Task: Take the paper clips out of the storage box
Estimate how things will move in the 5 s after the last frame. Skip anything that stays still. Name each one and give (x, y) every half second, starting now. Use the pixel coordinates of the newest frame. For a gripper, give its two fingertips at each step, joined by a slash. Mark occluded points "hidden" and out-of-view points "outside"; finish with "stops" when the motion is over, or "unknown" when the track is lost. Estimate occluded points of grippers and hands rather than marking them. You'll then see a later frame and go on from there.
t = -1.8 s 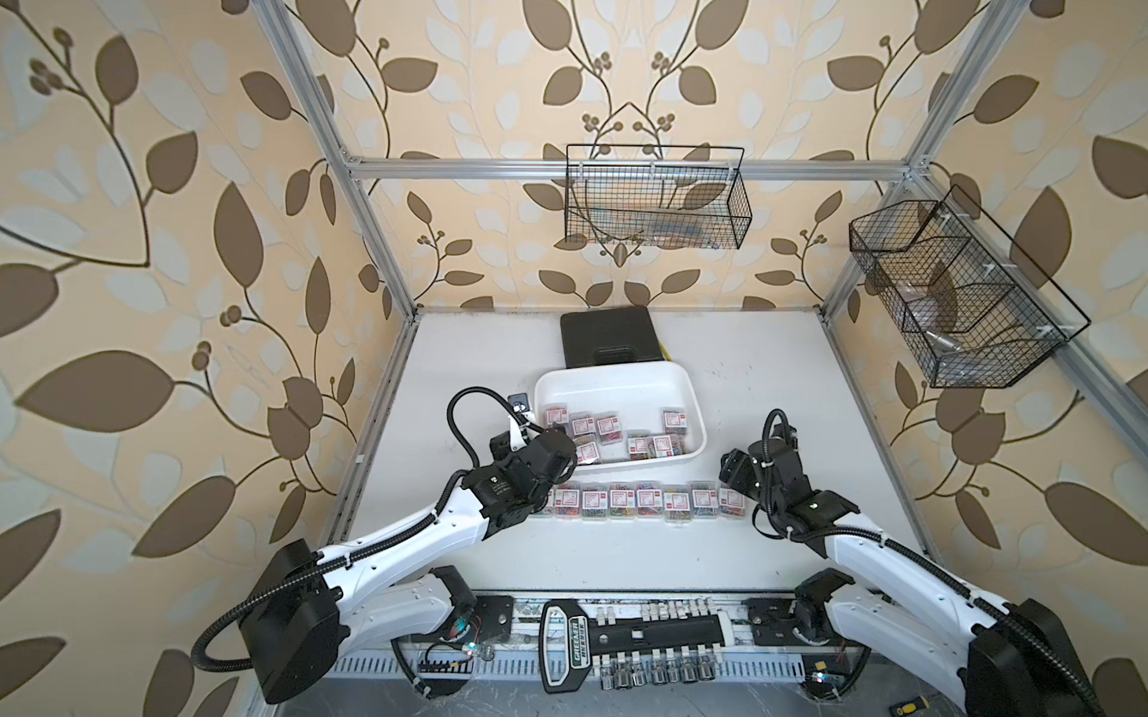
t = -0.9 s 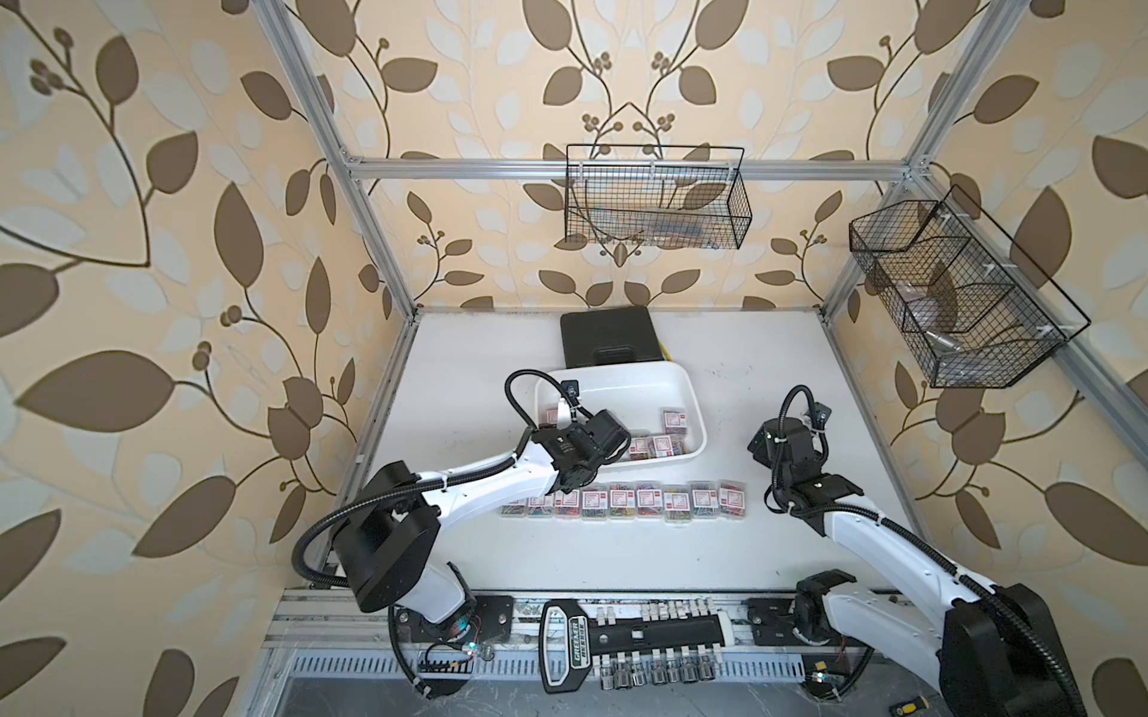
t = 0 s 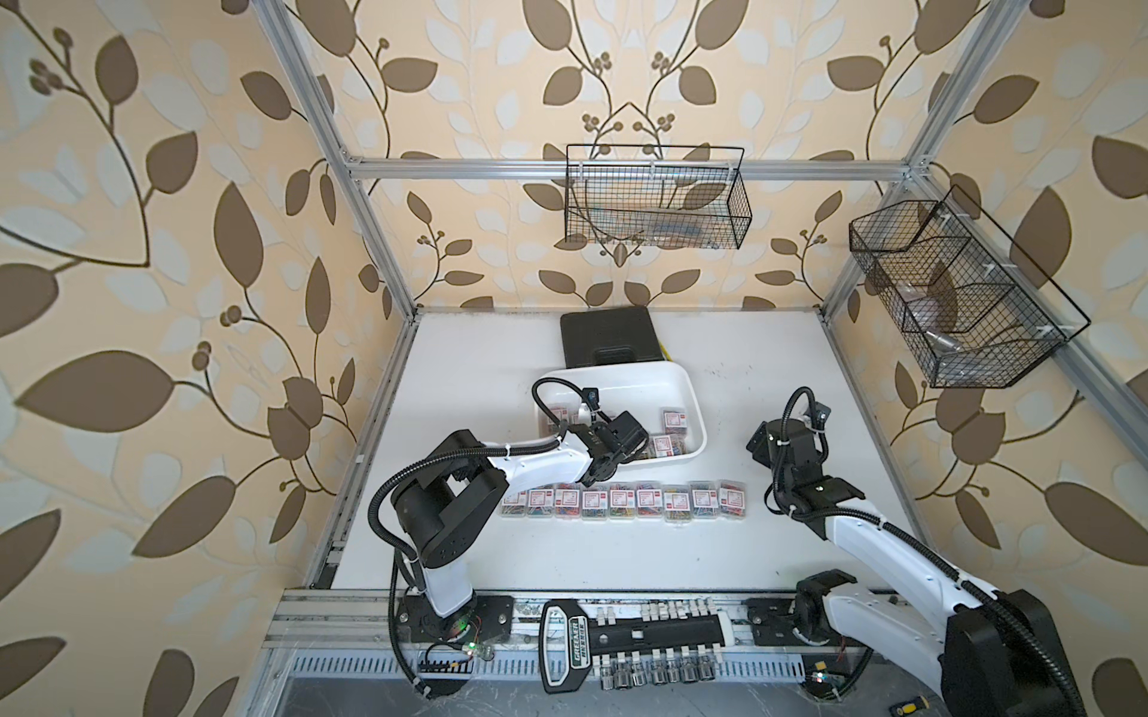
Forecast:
robot's left gripper: (567, 438)/(596, 437) (571, 427)/(601, 424) (573, 427)/(600, 425) (569, 424)/(595, 420) (570, 419)/(598, 415) (573, 422)/(599, 418) (572, 416)/(595, 414) (545, 417)/(570, 415) (533, 462)/(559, 460) (572, 502)/(598, 504) (576, 527)/(602, 527)

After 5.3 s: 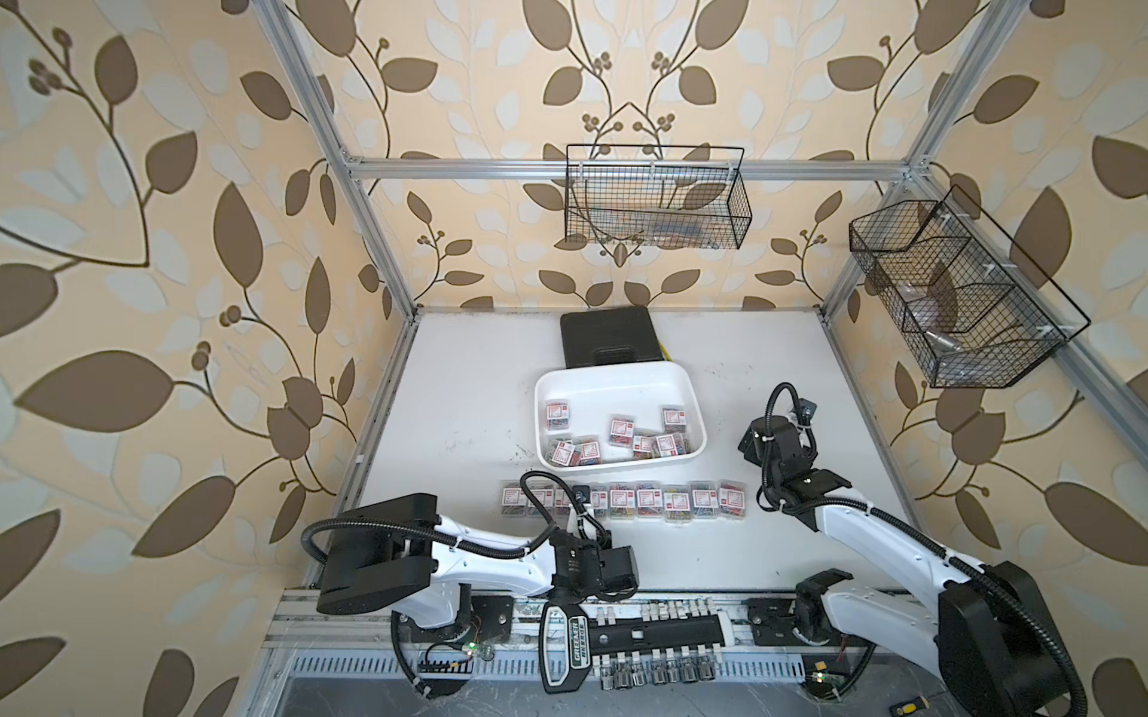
robot's left gripper: (576, 536)/(602, 536) (574, 536)/(601, 535) (571, 523)/(617, 524) (583, 479)/(636, 480) (566, 428)/(616, 421) (558, 424)/(601, 420) (553, 417)/(585, 412) (543, 419)/(575, 413) (548, 429)/(584, 422) (559, 426)/(594, 419) (550, 421)/(579, 413)
robot's right gripper: (755, 428)/(792, 446) (754, 428)/(791, 446) (754, 428)/(792, 445) (757, 425)/(798, 446) (766, 388)/(804, 412) (753, 382)/(791, 404) stops

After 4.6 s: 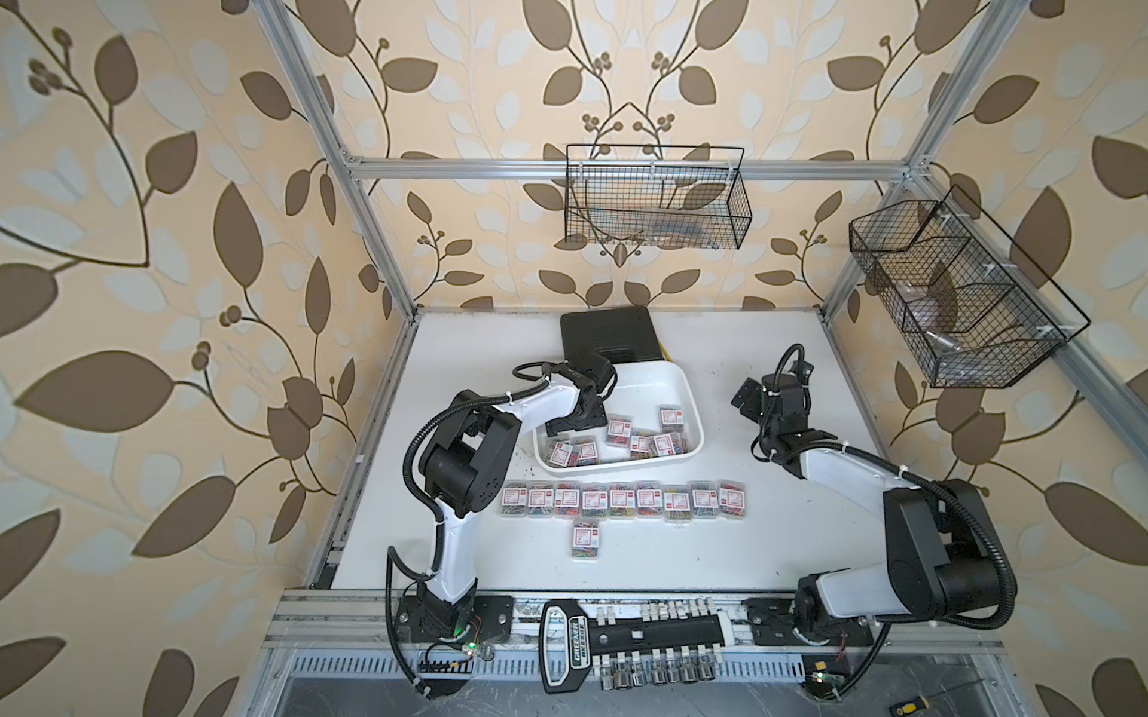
small clear paper clip box: hidden (563, 414) (563, 414) hidden hidden hidden hidden hidden (558, 540) stops
robot's left gripper: (558, 426)/(592, 419) (551, 416)/(579, 408) (556, 410)/(576, 404) (552, 398)/(575, 395) (531, 451)/(556, 452) (534, 493)/(560, 494) (535, 516)/(561, 518) (536, 529)/(562, 529) (543, 531)/(572, 531) stops

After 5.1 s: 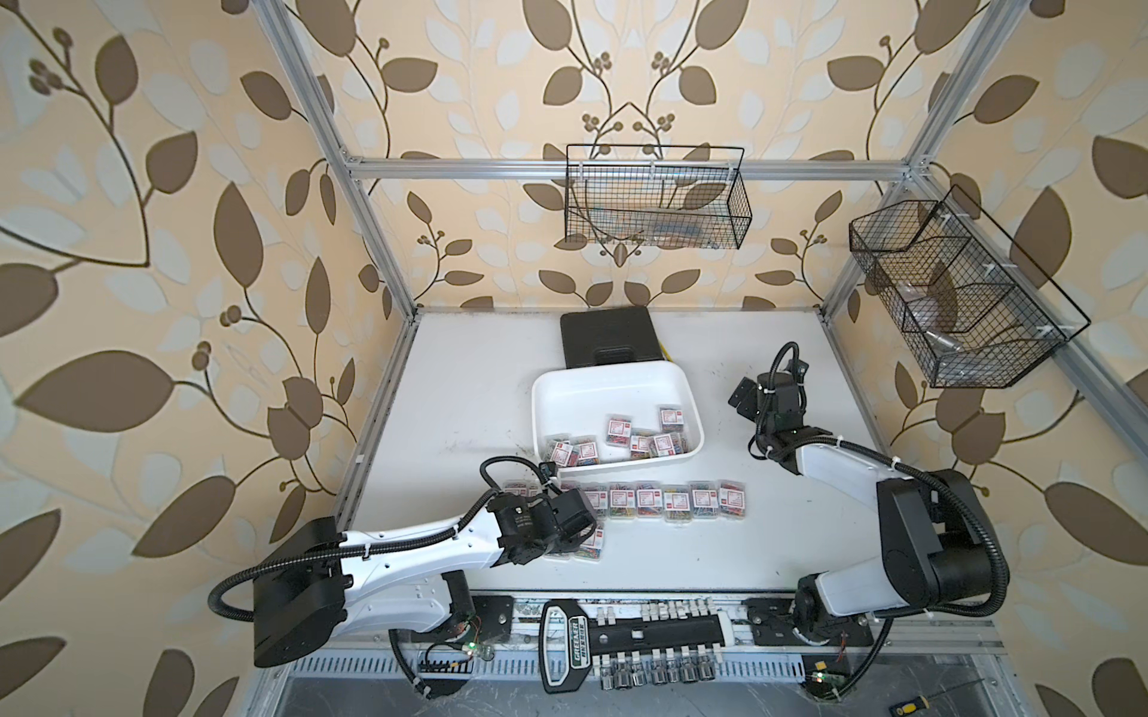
robot's left gripper: (549, 529)/(573, 528) (539, 445)/(580, 442) (476, 438)/(509, 427) (468, 441)/(504, 428) stops
robot's right gripper: (742, 384)/(779, 404) (705, 386)/(743, 400) (640, 415)/(678, 421) (648, 425)/(682, 425) (662, 425)/(691, 425) (656, 414)/(685, 416) (655, 416)/(681, 417) (662, 395)/(685, 397) (683, 405)/(707, 409) (656, 472)/(681, 472) (614, 526)/(637, 523)

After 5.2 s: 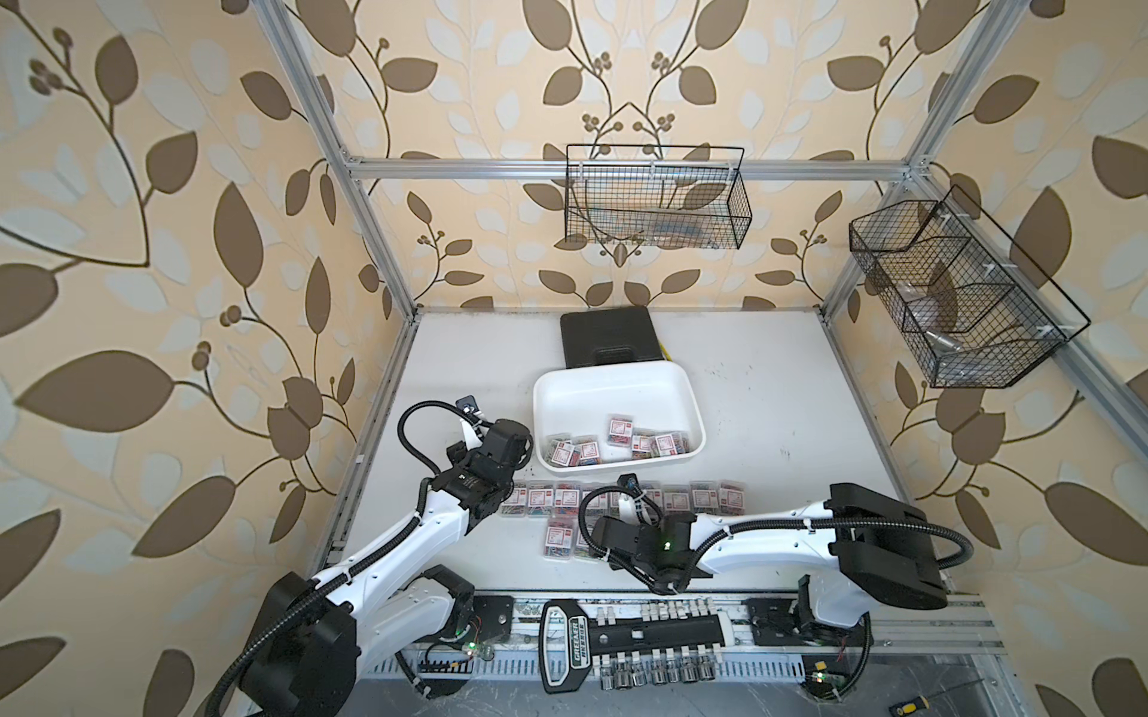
robot's right gripper: (609, 537)/(632, 533) (604, 539)/(638, 534) (617, 558)/(650, 551) (609, 556)/(635, 552) (599, 553)/(625, 549) (615, 476)/(647, 476) (654, 399)/(686, 406) (644, 414)/(676, 418) (642, 432)/(681, 432) (646, 440)/(679, 439) (648, 427)/(678, 421)

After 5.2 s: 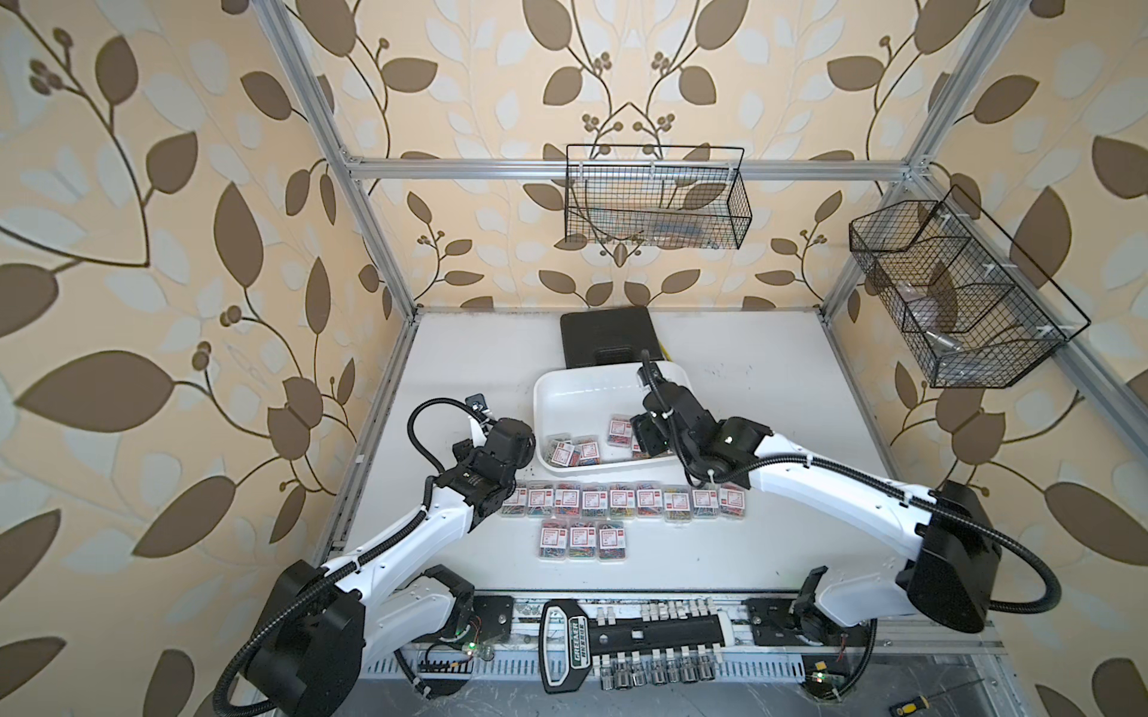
robot's right gripper: (635, 420)/(665, 407) (614, 500)/(630, 468) (620, 528)/(628, 493) (624, 545)/(628, 510) (624, 553)/(627, 516) (624, 555)/(627, 513) (621, 526)/(634, 487) (619, 510)/(644, 483) (626, 505)/(654, 485) (626, 522)/(651, 502) (616, 519)/(643, 499)

